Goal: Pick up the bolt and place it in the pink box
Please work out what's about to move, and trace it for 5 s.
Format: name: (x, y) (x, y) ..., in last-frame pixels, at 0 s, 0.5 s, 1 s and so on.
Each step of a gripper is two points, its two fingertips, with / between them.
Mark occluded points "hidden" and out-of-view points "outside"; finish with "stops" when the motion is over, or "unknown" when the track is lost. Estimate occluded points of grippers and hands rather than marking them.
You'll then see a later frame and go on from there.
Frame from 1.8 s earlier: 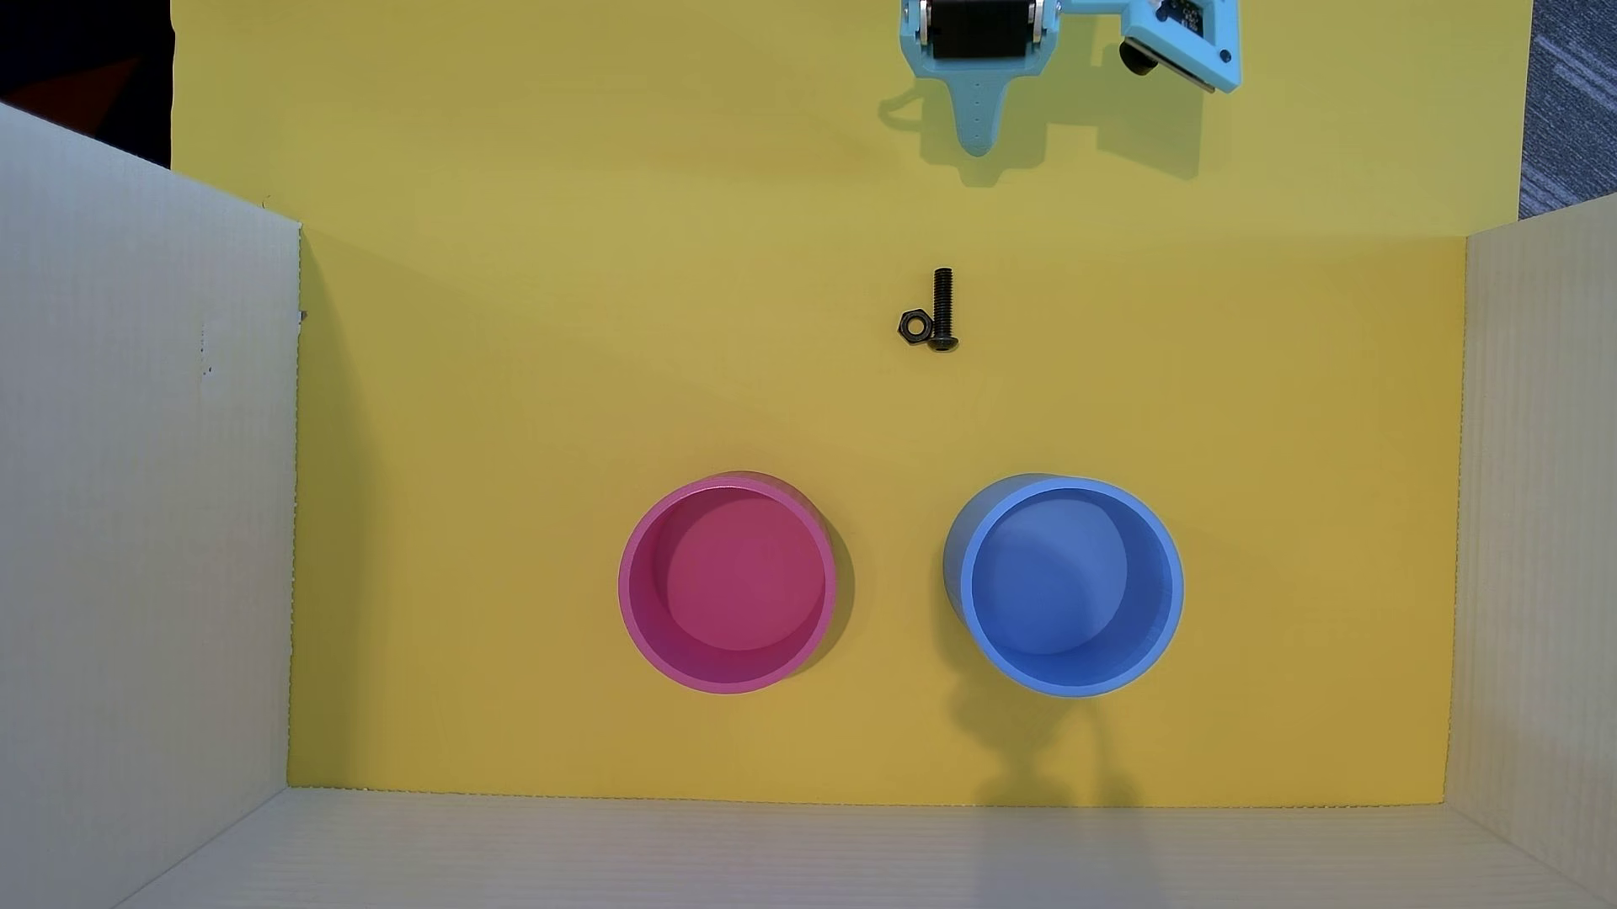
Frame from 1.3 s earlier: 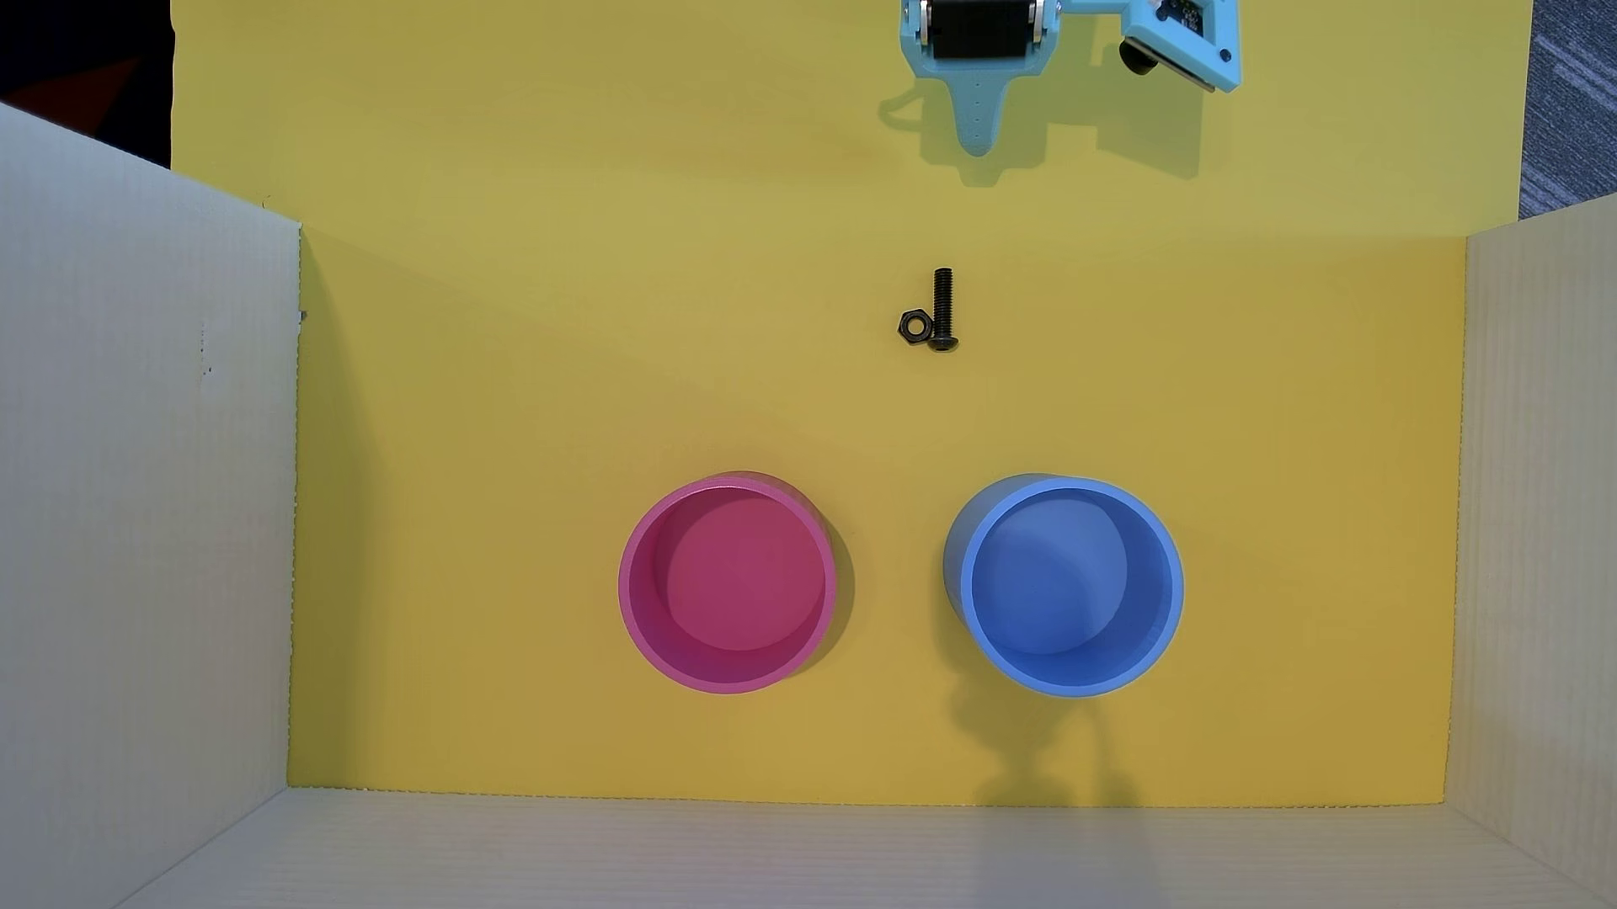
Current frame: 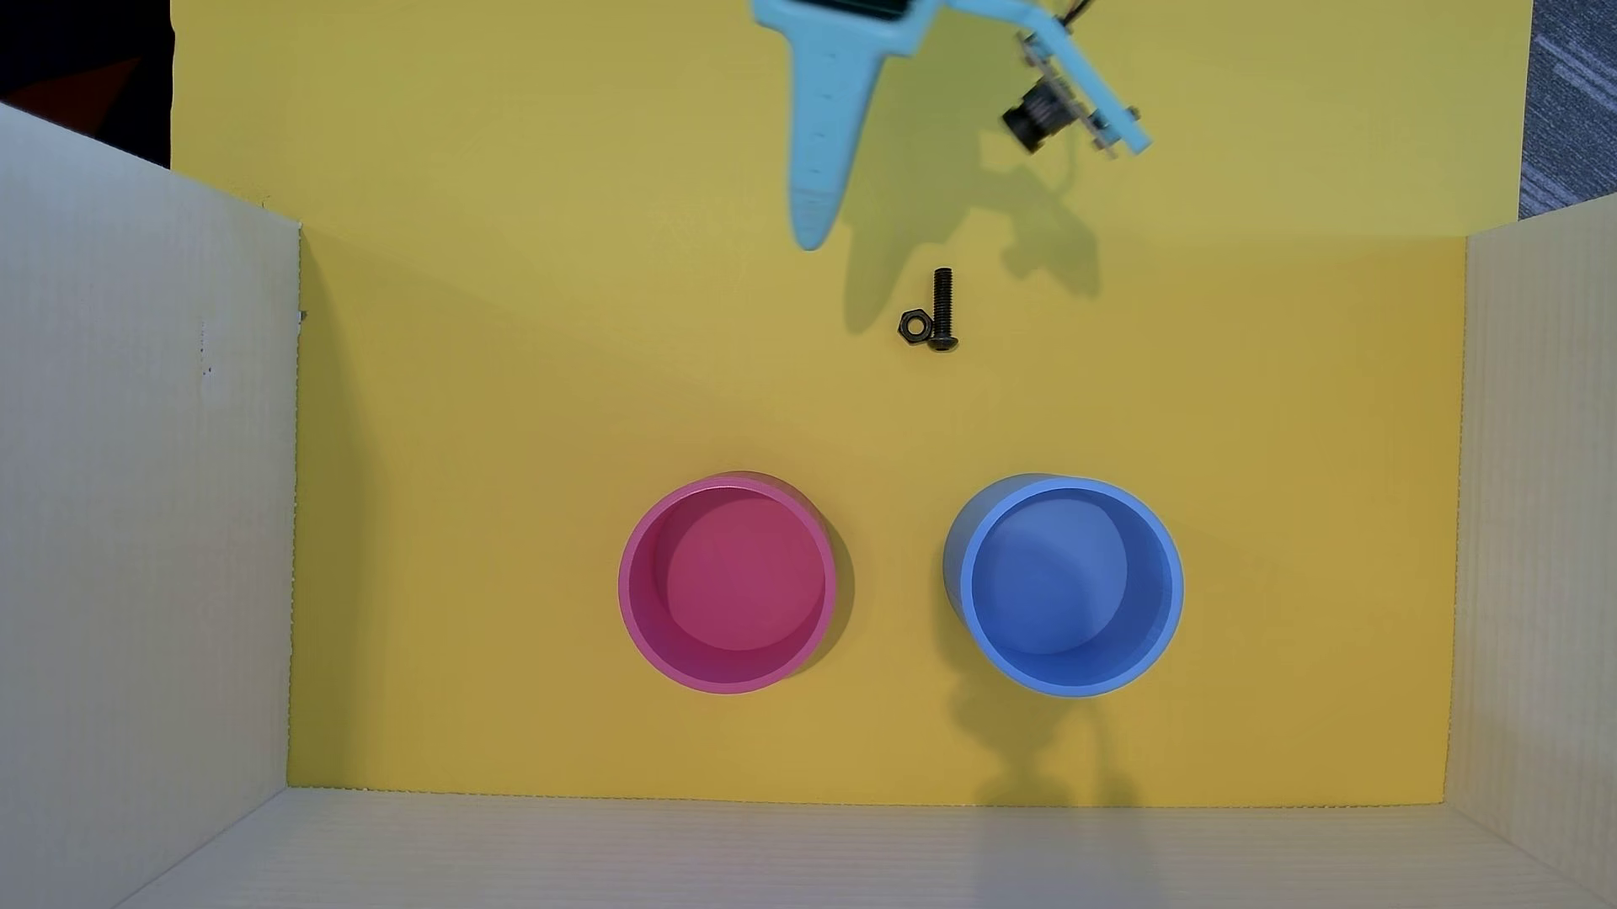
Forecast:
gripper: (821, 239)/(821, 240) (841, 213)/(841, 216) (839, 229)/(840, 231) (956, 227)/(958, 229) (963, 270)/(966, 272) (962, 282)/(1007, 323) (923, 251)/(959, 288) (920, 242)/(955, 280) (918, 252)/(952, 288) (926, 276)/(960, 310) (930, 277)/(935, 282)

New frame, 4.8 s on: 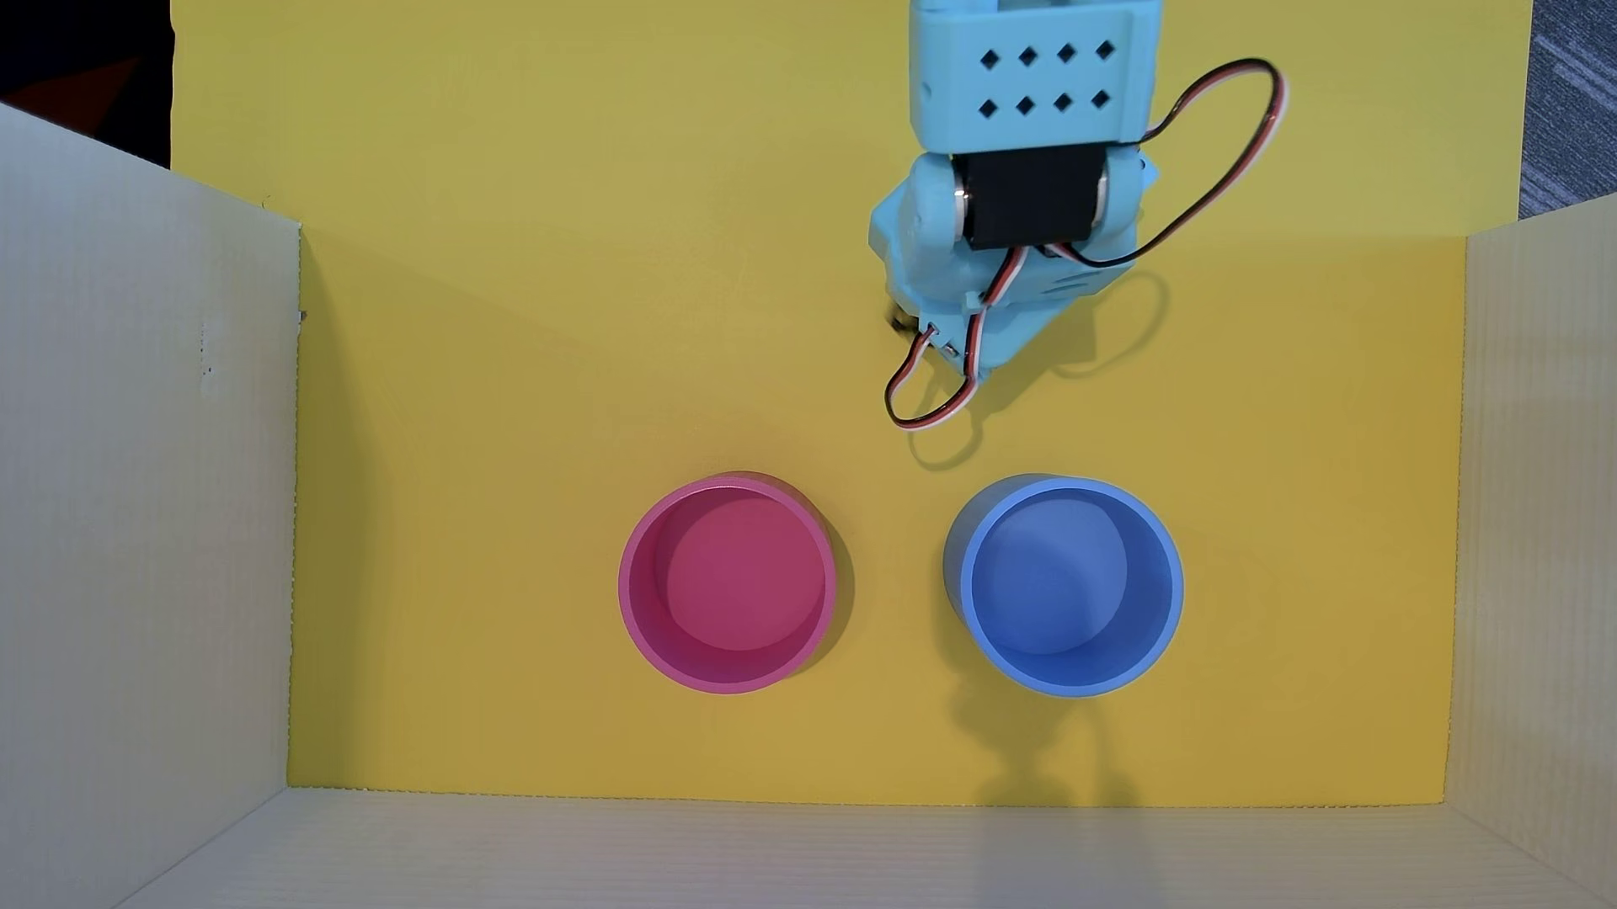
black hex nut: (905, 318) (882, 296) (864, 278) hidden hidden hidden hidden (864, 278) stops
gripper: (929, 278)/(943, 292) (929, 277)/(934, 282) (956, 389)/(960, 394) (836, 525)/(837, 532) (764, 556)/(765, 563) (765, 554)/(765, 625) (887, 425)/(888, 427) (933, 293)/(933, 294) (910, 229)/(910, 230) (901, 139)/(901, 141) (902, 139)/(902, 141)

